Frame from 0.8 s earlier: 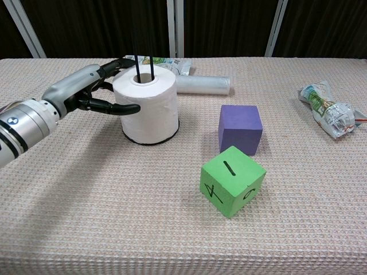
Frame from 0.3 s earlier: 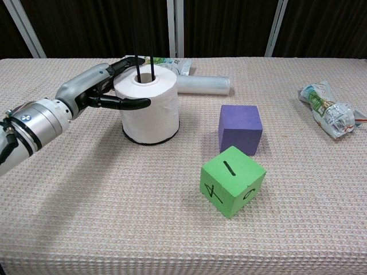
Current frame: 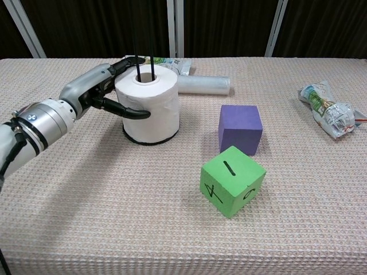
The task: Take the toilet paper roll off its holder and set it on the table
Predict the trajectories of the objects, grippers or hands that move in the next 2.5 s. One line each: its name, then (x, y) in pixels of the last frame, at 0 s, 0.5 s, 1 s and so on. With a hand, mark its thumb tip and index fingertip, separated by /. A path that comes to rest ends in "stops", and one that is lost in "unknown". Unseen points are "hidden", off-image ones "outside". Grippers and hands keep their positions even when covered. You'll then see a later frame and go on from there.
white toilet paper roll: (148, 104) (144, 87) hidden hidden (30, 74) (35, 115)
five-fingered robot hand: (149, 115)/(143, 60) (146, 91)/(132, 40) outside outside (33, 122)/(24, 61) outside

